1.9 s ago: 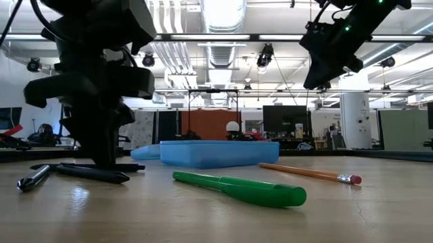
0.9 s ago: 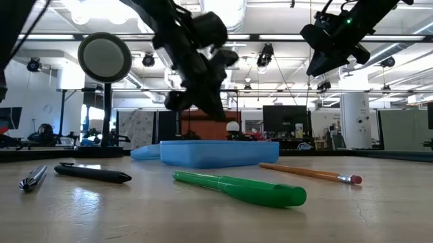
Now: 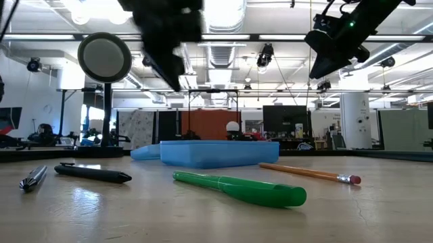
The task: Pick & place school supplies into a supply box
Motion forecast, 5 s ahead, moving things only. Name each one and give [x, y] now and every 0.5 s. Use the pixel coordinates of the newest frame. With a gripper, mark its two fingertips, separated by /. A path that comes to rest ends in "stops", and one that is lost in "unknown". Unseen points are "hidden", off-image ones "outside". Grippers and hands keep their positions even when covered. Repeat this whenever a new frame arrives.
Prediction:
orange pencil: [310, 173] [310, 173] [310, 173] [310, 173] [310, 173] [310, 173] [283, 174] [248, 175] stops
robot's left gripper: [176, 89]/[174, 84] [109, 113]/[97, 108] [86, 126]/[75, 125] [66, 117]/[55, 114] [67, 108]/[55, 104] [67, 108]/[56, 104] [68, 108]/[57, 104] [78, 109]/[75, 103] [120, 86]/[125, 77] [123, 102]/[130, 94] [124, 104]/[131, 95]
robot's right gripper: [311, 78]/[315, 78] [309, 80]/[312, 81] [303, 104]/[311, 108] [271, 114]/[287, 120] [280, 155]/[297, 156] [297, 167]/[313, 167] [253, 157]/[269, 164] [254, 129]/[261, 132] [291, 130]/[280, 130] [255, 136]/[229, 130] [255, 145]/[231, 139]

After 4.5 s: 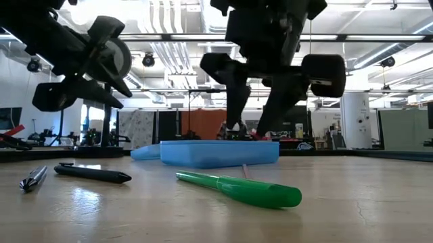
green pen: [239, 190] [239, 190] [239, 190] [215, 190] [185, 190] stops
orange pencil: [248, 175] [248, 175] [247, 175] [239, 174] [234, 170] [236, 168] [236, 168] [244, 169] [249, 171] [238, 173] [227, 176]
robot's left gripper: [123, 102]/[130, 94] [124, 104]/[131, 95] [126, 102]/[132, 94] [126, 102]/[133, 94] [129, 100]/[136, 91] [133, 98]/[140, 90] [134, 98]/[140, 90] [137, 95]/[143, 87] [159, 94]/[162, 86] [160, 97]/[162, 91] [150, 105]/[150, 99]
robot's right gripper: [255, 136]/[229, 130] [255, 145]/[231, 139] [254, 167]/[230, 161] [266, 182]/[251, 179] [271, 178]/[270, 178] [261, 149]/[259, 150] [277, 143]/[274, 144] [279, 150]/[278, 151] [238, 151]/[243, 153] [216, 166]/[221, 168] [227, 139]/[231, 140]

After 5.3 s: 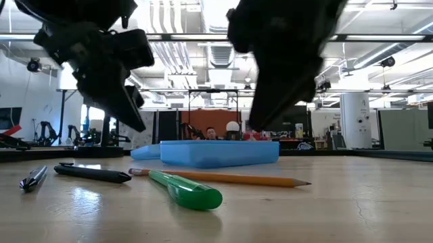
orange pencil: [220, 178] [220, 178] [220, 178] [220, 178] [220, 178] [220, 178] [224, 177] [228, 176] stops
robot's left gripper: [142, 128]/[138, 124] [138, 145]/[128, 144] [141, 147]/[132, 146] [128, 159]/[117, 159] [135, 156]/[125, 156] [138, 155]/[129, 155] [139, 154]/[129, 154] [141, 154]/[132, 154] [146, 150]/[138, 150] [167, 147]/[158, 150] [169, 163]/[159, 166]
robot's right gripper: [253, 128]/[256, 130] [280, 131]/[282, 134] [297, 140]/[299, 141] [302, 160]/[303, 161] [297, 170]/[298, 170] [292, 180]/[293, 180] [287, 148]/[287, 148] [296, 177]/[297, 178] [291, 166]/[292, 167] [290, 161]/[291, 162] [288, 157]/[289, 157]

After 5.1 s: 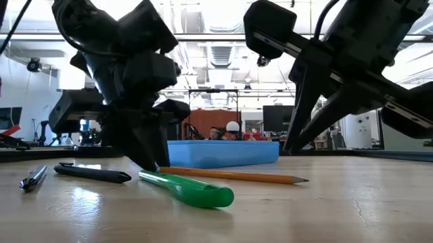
orange pencil: [231, 175] [231, 175] [230, 167] [229, 161] [229, 161] [221, 158] [214, 148] [210, 142] hidden hidden hidden
robot's left gripper: [166, 168]/[156, 171] [167, 169]/[157, 172] [167, 169]/[157, 172] [169, 168]/[160, 170] [177, 156]/[171, 158] [168, 159]/[168, 159] [182, 102]/[182, 102] [195, 142]/[195, 142] [184, 141]/[187, 140] [119, 85]/[112, 80] outside
robot's right gripper: [286, 152]/[286, 153] [293, 161]/[294, 161] [298, 178]/[299, 178] [296, 179]/[297, 180] [296, 180]/[297, 180] [323, 122]/[324, 122] [359, 84]/[360, 84] [361, 95]/[361, 95] [365, 101]/[365, 101] [360, 112]/[360, 112] [336, 113]/[344, 119]

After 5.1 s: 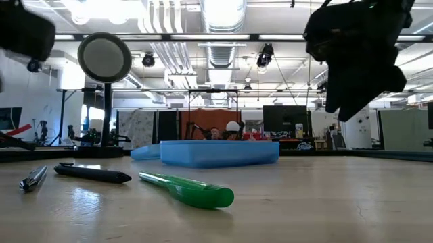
thick black click pen: [92, 173] [92, 173] [92, 173] [77, 175] [59, 178] [55, 178] stops
glossy black pen: [34, 178] [34, 178] [34, 178] [28, 178] [22, 179] stops
yellow highlighter: hidden hidden hidden hidden [201, 168] [209, 169] [211, 169] [211, 169] [193, 168] hidden hidden
robot's left gripper: outside outside outside [89, 105]/[90, 105] [161, 101]/[161, 101] [185, 129]/[190, 125] [208, 168]/[226, 163] [203, 186]/[213, 186] [191, 175]/[191, 175] [225, 86]/[226, 86] [210, 138]/[214, 138]
robot's right gripper: [329, 113]/[340, 121] [321, 113]/[338, 124] [322, 114]/[339, 124] [309, 91]/[327, 101] [323, 94]/[340, 104] [335, 102]/[350, 111] [353, 109]/[367, 115] [361, 121]/[376, 125] [360, 123]/[375, 127] [352, 119]/[368, 125] [349, 117]/[366, 123]

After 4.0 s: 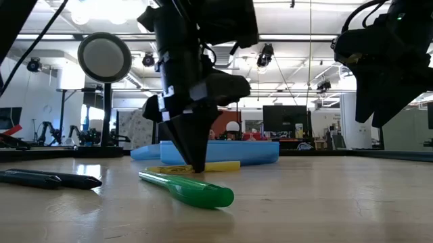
thick black click pen: [55, 178] [55, 178] [55, 178] [55, 178] [55, 178] [55, 178] [55, 178] [78, 175] [94, 173] stops
glossy black pen: [20, 179] [20, 179] [20, 179] [20, 179] [20, 179] [22, 179] [24, 179] [45, 176] [48, 173] [23, 181] [3, 198]
robot's left gripper: [191, 175]/[191, 175] [225, 86]/[226, 86] [210, 138]/[214, 138] [167, 67]/[166, 63] [9, 111]/outside outside outside outside outside [60, 98]/[60, 98] [5, 117]/outside
robot's right gripper: [360, 123]/[375, 127] [352, 119]/[368, 125] [349, 117]/[366, 123] [348, 116]/[362, 122] [335, 106]/[343, 115] [316, 91]/[326, 106] [311, 93]/[321, 108] [310, 104]/[321, 116] [309, 105]/[320, 117] [300, 99]/[314, 110] [314, 107]/[327, 116]

